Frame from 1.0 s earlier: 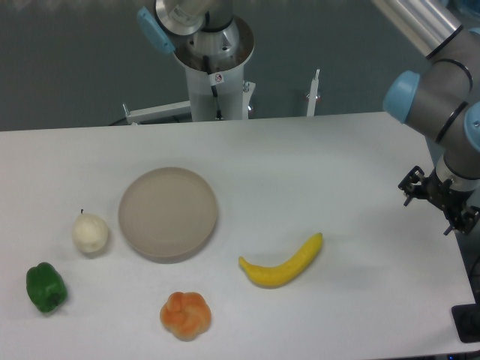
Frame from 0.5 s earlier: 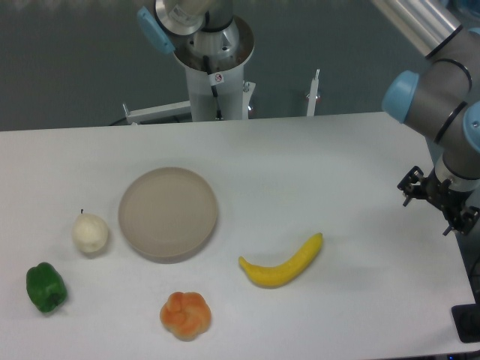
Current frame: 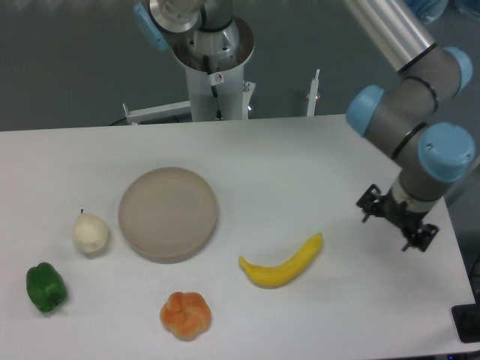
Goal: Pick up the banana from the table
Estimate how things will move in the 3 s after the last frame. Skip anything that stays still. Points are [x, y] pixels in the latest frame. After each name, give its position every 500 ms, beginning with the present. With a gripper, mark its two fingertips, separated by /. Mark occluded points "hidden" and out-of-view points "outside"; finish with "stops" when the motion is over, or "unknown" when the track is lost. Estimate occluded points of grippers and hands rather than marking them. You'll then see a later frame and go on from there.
yellow banana: [285, 268] [285, 268] [285, 268] [286, 271] [287, 277] [335, 252] [383, 227]
gripper: [406, 245]/[369, 220] [344, 262]/[312, 235] [323, 275]/[289, 252] [307, 278]/[282, 262] [300, 269]/[296, 266] [339, 250]/[335, 248] [398, 216]/[394, 215]

